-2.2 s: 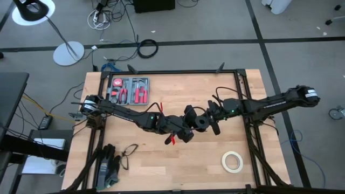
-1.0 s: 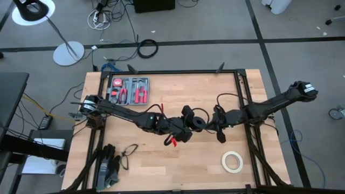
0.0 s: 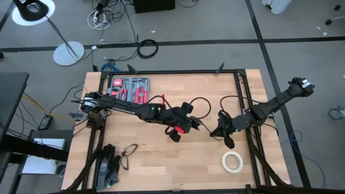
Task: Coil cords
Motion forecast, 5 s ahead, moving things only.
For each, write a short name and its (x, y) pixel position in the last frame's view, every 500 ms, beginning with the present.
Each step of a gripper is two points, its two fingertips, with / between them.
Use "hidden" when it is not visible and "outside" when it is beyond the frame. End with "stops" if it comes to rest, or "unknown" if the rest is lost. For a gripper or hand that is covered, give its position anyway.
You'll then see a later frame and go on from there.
black coiled cord: (196, 124) (197, 124) (198, 123) (198, 124) (198, 126) (198, 127) (199, 132) stops
robot's left gripper: (193, 124)/(193, 124) (201, 125)/(201, 125) (202, 122)/(202, 122) (195, 124)/(195, 124) (189, 122)/(189, 122) (197, 131)/(197, 131) (198, 143)/(198, 143) (196, 142)/(196, 142) (196, 140)/(196, 140) (199, 140)/(199, 140) (200, 140)/(200, 140)
robot's right gripper: (211, 136)/(211, 136) (210, 133)/(210, 133) (211, 134)/(211, 134) (212, 135)/(212, 135) (209, 135)/(209, 135) (203, 124)/(203, 124) (202, 126)/(202, 126) (194, 124)/(194, 124) (194, 126)/(193, 123) (196, 128)/(196, 126) (198, 128)/(198, 127)

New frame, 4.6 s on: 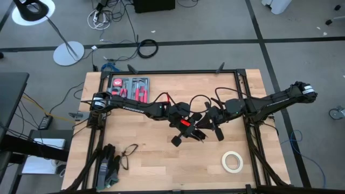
black coiled cord: (199, 134) (201, 133) (202, 131) (203, 130) (204, 128) (203, 128) (201, 127) (199, 128) (199, 128) (198, 130) (198, 133)
robot's left gripper: (199, 140)/(199, 140) (201, 139)/(201, 139) (204, 135)/(204, 135) (204, 135)/(204, 135) (204, 135)/(204, 135) (204, 135)/(204, 135) (199, 131)/(199, 131) (198, 133)/(198, 133) (198, 136)/(198, 136) (198, 135)/(198, 135) (197, 139)/(197, 139)
robot's right gripper: (196, 128)/(196, 126) (198, 127)/(198, 127) (197, 123)/(197, 123) (199, 121)/(199, 121) (201, 119)/(201, 119) (200, 116)/(200, 116) (203, 118)/(203, 117) (202, 117)/(202, 117) (196, 115)/(196, 115) (194, 117)/(194, 116) (193, 122)/(192, 121)

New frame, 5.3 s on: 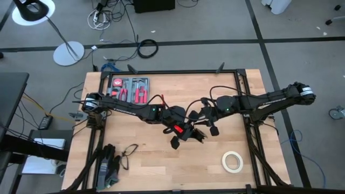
black coiled cord: (198, 134) (198, 136) (200, 135) (203, 133) (204, 131) (205, 131) (205, 134) stops
robot's left gripper: (199, 140)/(199, 140) (200, 140)/(200, 140) (200, 141)/(200, 141) (205, 137)/(205, 137) (207, 139)/(207, 139) (210, 139)/(210, 139) (210, 142)/(210, 142) (209, 143)/(209, 143) (210, 141)/(210, 141) (209, 141)/(209, 141) (206, 144)/(206, 144)
robot's right gripper: (194, 124)/(192, 119) (198, 128)/(196, 124) (200, 128)/(199, 124) (202, 125)/(202, 122) (203, 129)/(202, 126) (205, 119)/(205, 114) (198, 116)/(198, 111) (197, 116)/(197, 112) (194, 115)/(194, 112) (192, 120)/(192, 120) (194, 129)/(194, 129)

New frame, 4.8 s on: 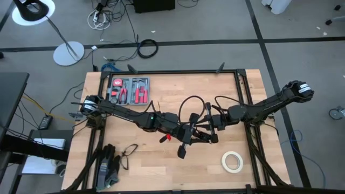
black coiled cord: (204, 136) (202, 136) (199, 135) (198, 135) (197, 136) (196, 138) (196, 139) stops
robot's left gripper: (208, 142)/(208, 142) (205, 142)/(205, 142) (200, 138)/(200, 138) (197, 138)/(197, 138) (194, 138)/(194, 138) (195, 143)/(195, 143) (195, 146)/(195, 146) (195, 146)/(195, 146) (197, 144)/(197, 144) (195, 143)/(195, 143) (192, 146)/(192, 146)
robot's right gripper: (192, 124)/(192, 124) (195, 132)/(195, 132) (198, 134)/(197, 134) (199, 137)/(199, 137) (201, 137)/(201, 136) (202, 138)/(202, 137) (203, 140)/(203, 140) (204, 141)/(204, 140) (204, 139)/(204, 139) (204, 137)/(204, 136) (205, 142)/(204, 139)

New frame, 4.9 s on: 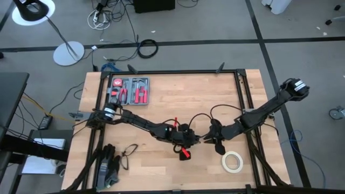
robot's left gripper: (194, 145)/(194, 145) (191, 146)/(191, 146) (190, 146)/(190, 146) (189, 146)/(189, 146) (191, 146)/(191, 146) (190, 146)/(190, 146) (189, 145)/(189, 145) (185, 145)/(185, 146) (178, 144)/(178, 146) (181, 134)/(181, 138) (185, 133)/(185, 138)
robot's right gripper: (205, 142)/(204, 139) (201, 141)/(201, 138) (196, 141)/(196, 138) (194, 137)/(194, 134) (193, 136)/(193, 133) (191, 137)/(191, 134) (191, 139)/(191, 139) stops

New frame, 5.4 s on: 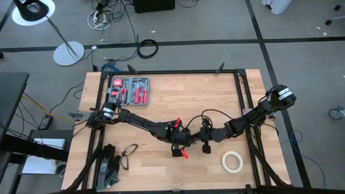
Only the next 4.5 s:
black coiled cord: (190, 140) (190, 140) (193, 139) (195, 139) (196, 139) (196, 140) (196, 141) (197, 138) (199, 134) (199, 131)
robot's left gripper: (183, 138)/(183, 138) (183, 144)/(183, 144) (185, 145)/(185, 147) (190, 140)/(190, 141) (194, 142)/(195, 144) (191, 146)/(192, 148) (189, 146)/(189, 147) (189, 147)/(189, 147) (192, 148)/(192, 148) (195, 144)/(195, 144)
robot's right gripper: (192, 137)/(192, 137) (190, 138)/(190, 138) (190, 137)/(190, 137) (193, 134)/(193, 134) (195, 131)/(195, 131) (196, 129)/(196, 129) (195, 132)/(195, 132) (195, 130)/(195, 130) (197, 126)/(197, 126) (200, 118)/(200, 118)

